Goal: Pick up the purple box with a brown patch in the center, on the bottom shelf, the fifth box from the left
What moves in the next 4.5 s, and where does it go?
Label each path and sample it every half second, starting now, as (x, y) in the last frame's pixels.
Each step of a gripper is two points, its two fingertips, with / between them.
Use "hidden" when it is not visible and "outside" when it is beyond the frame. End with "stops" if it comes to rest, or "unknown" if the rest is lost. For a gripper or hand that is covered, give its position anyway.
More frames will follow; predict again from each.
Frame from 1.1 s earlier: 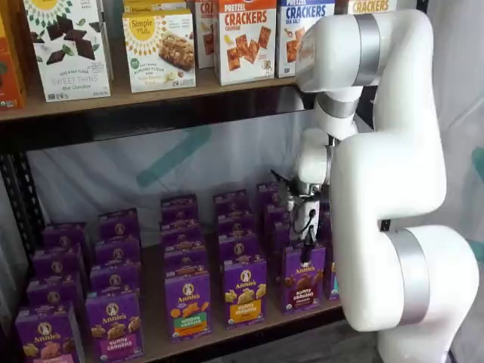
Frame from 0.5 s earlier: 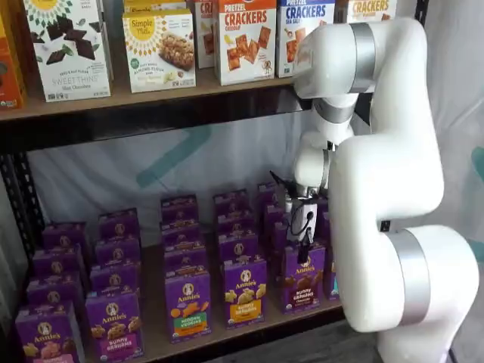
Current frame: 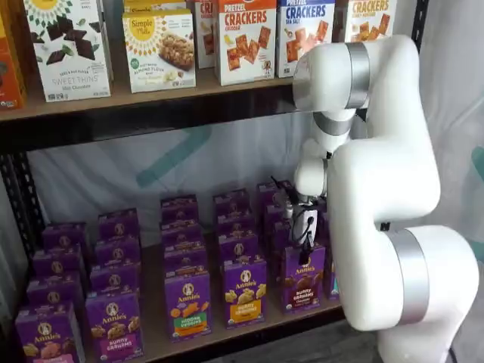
robot gripper: (303, 265)/(299, 253) (305, 271)/(300, 258) (306, 275)/(299, 262) (304, 277)/(299, 264) (302, 276)/(299, 267) (300, 275)/(298, 268) (299, 274)/(298, 267) (300, 274)/(298, 268) (302, 276)/(300, 269) (303, 278)/(301, 271)

